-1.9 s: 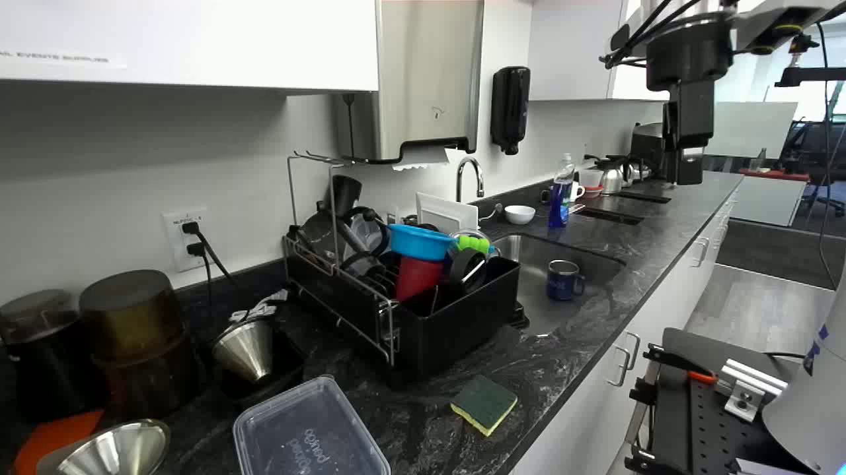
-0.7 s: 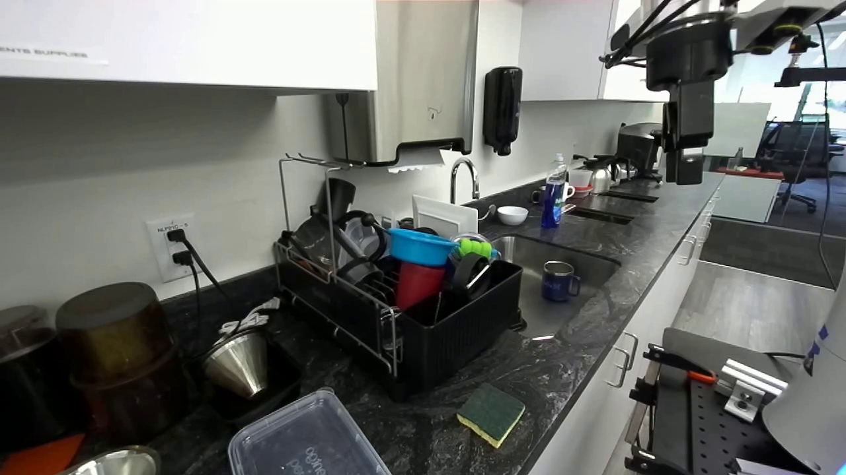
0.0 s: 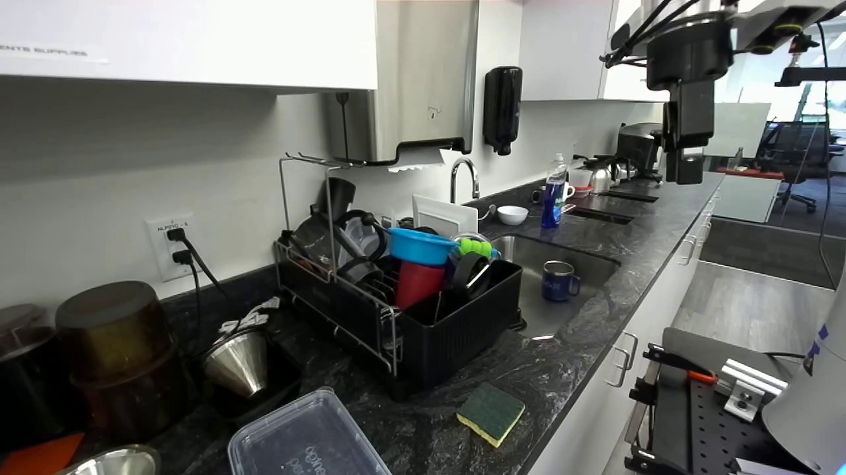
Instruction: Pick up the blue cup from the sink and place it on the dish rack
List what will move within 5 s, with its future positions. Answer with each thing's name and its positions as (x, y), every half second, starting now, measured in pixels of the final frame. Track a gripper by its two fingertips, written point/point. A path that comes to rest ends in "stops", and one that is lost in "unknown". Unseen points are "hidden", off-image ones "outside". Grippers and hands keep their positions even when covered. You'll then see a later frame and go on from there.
gripper: (672, 180)/(685, 183) (642, 201)/(642, 205) (609, 209)/(600, 214) (584, 218)/(567, 225) (575, 222)/(556, 231) (573, 223)/(553, 231) (573, 223)/(553, 231) (574, 226)/(554, 235) (577, 238)/(558, 248) (567, 234)/(548, 244) (567, 232)/(549, 242)

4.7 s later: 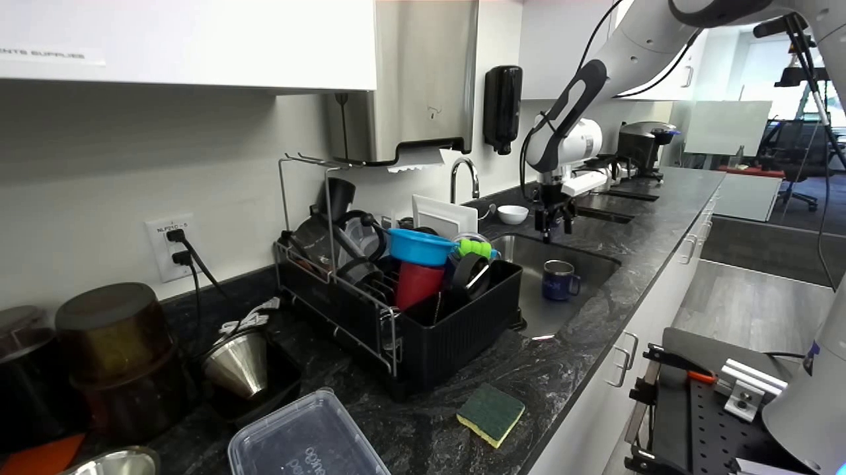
gripper: (566, 234)/(548, 244) (568, 230)/(549, 240) (577, 231)/(558, 241) (587, 237)/(567, 246) (589, 244)/(570, 253) (590, 247)/(570, 256) (590, 247)/(569, 256) (592, 260)/(572, 270) (584, 262)/(567, 272) (583, 262)/(567, 273) (572, 263)/(557, 273)

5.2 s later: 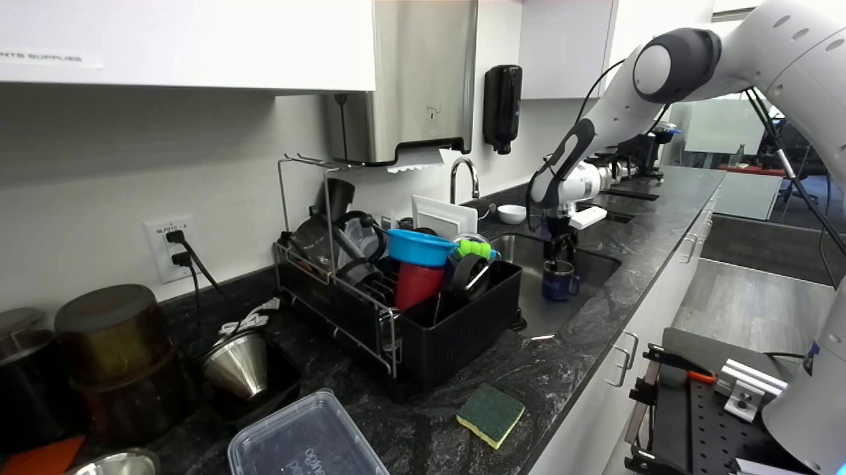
gripper: (569, 261)/(554, 271) (567, 253)/(553, 262) (574, 253)/(560, 262) (575, 255)/(562, 264) (575, 256)/(563, 265) (572, 263)/(566, 267) (567, 270)/(566, 271) (566, 270)/(565, 271) (563, 272)/(563, 272) (564, 275)/(563, 275) (562, 280)/(561, 281)

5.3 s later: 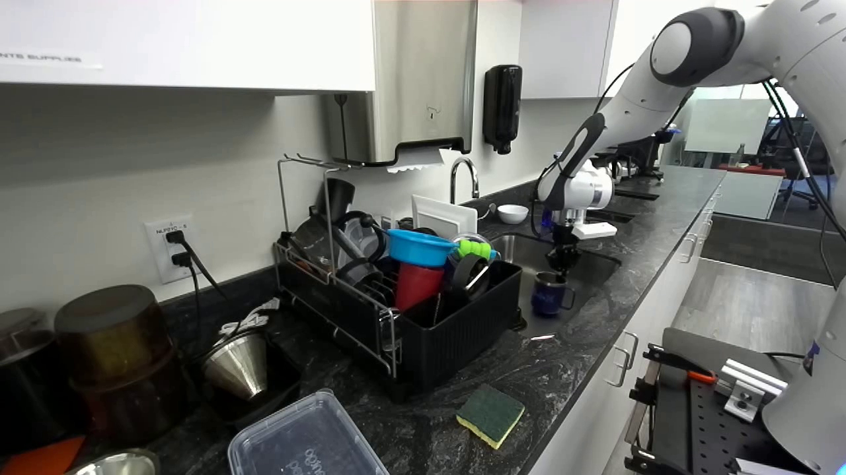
dark blue mug: (551, 294) (545, 287) (546, 277) (547, 266) (547, 259) (549, 248) (557, 236) (573, 232) (586, 241) (586, 256) (584, 271)
gripper: (561, 282)/(560, 283) (555, 278)/(554, 279) (560, 269)/(558, 269) (563, 256)/(561, 256) (565, 253)/(563, 253) (569, 245)/(566, 244) (576, 233)/(573, 232) (593, 228)/(590, 227) (608, 236)/(605, 235) (606, 258)/(603, 257) (603, 269)/(600, 268)

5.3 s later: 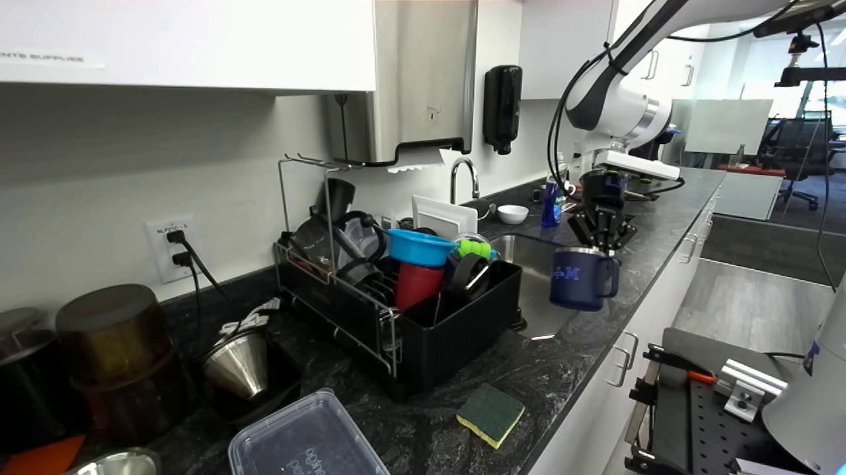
dark blue mug: (583, 278) (583, 278) (572, 273) (546, 260) (520, 247) (478, 218) (446, 207) (421, 221) (407, 213) (392, 205) (382, 199)
light blue bowl: (420, 245) (420, 245) (420, 245) (420, 245) (420, 245) (420, 245) (422, 245) (432, 245) stops
gripper: (603, 270)/(600, 269) (602, 270)/(599, 270) (602, 270)/(599, 270) (577, 265)/(574, 264) (551, 240)/(547, 239) (516, 213)/(512, 212) (483, 204)/(480, 203) (455, 223)/(451, 221) (428, 214)/(425, 213) (419, 212)/(416, 211) (411, 199)/(408, 197)

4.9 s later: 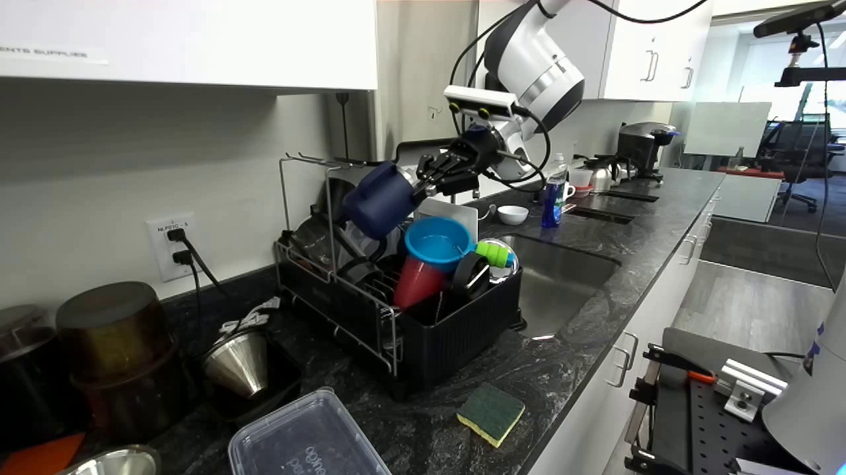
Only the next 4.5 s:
dark blue mug: (382, 199) (380, 197) (379, 199) (377, 200) (380, 186) (393, 193) (400, 192) stops
gripper: (413, 202)/(410, 201) (408, 195)/(406, 194) (407, 201)/(405, 200) (402, 206)/(400, 205) (406, 181)/(404, 180) (420, 192)/(418, 192) (433, 194)/(431, 194) stops

